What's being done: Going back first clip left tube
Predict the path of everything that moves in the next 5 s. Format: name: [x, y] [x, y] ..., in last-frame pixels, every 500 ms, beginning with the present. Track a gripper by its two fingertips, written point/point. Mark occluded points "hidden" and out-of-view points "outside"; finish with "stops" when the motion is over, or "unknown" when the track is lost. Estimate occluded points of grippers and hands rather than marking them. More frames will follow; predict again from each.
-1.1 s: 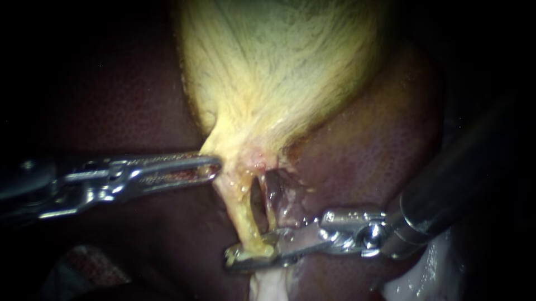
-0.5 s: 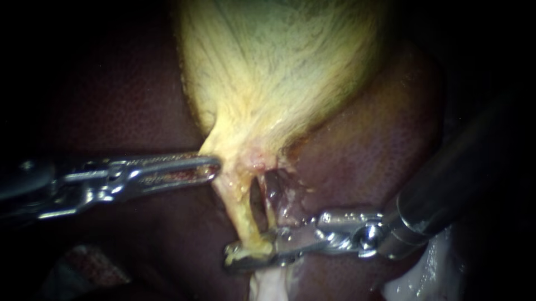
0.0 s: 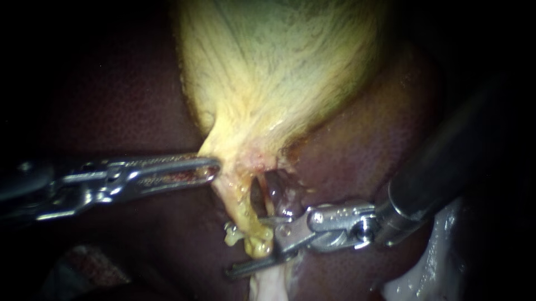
right gripper: [226, 227]/[227, 273] [225, 222]/[228, 269] [225, 219]/[229, 268] [223, 226]/[224, 273] [220, 232]/[220, 278] [224, 219]/[222, 267] [251, 206]/[246, 257] [282, 185]/[279, 238] [303, 179]/[303, 236] [317, 176]/[320, 232] [321, 173]/[324, 230]

